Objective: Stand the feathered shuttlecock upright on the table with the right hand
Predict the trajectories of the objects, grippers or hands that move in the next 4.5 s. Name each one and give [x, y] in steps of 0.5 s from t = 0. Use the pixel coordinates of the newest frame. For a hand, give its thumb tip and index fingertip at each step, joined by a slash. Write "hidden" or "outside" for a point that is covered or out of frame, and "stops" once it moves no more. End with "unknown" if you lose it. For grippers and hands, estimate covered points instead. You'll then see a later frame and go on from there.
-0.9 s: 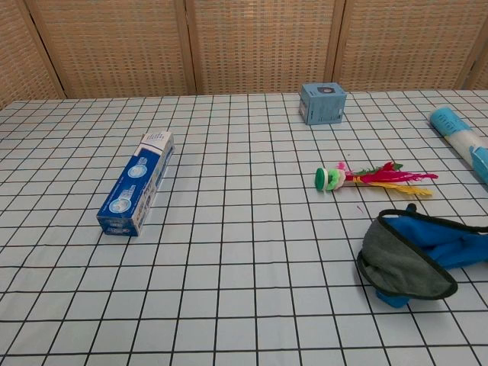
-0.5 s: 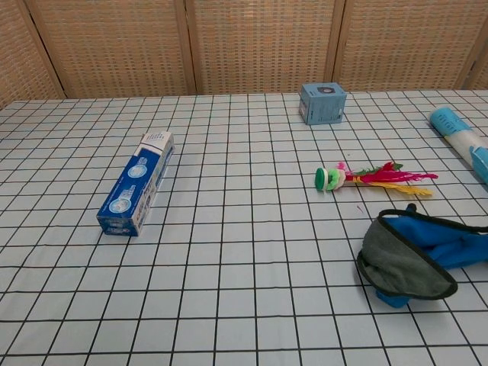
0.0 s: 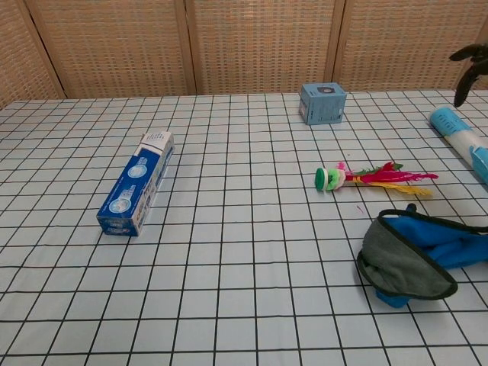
colorful feathered shuttlecock: [370, 178] [370, 178] [370, 178] [371, 175] [377, 163] [414, 120] [387, 134] [378, 139] [369, 141] [368, 140]
right robot hand: [486, 131]/[457, 106] [409, 175]/[396, 155] [413, 179]/[406, 167] [411, 174]/[408, 167] [413, 150]/[409, 147] [419, 92]/[416, 89] [415, 114]/[413, 110] [414, 132]/[402, 109] [431, 133]/[379, 43] outside

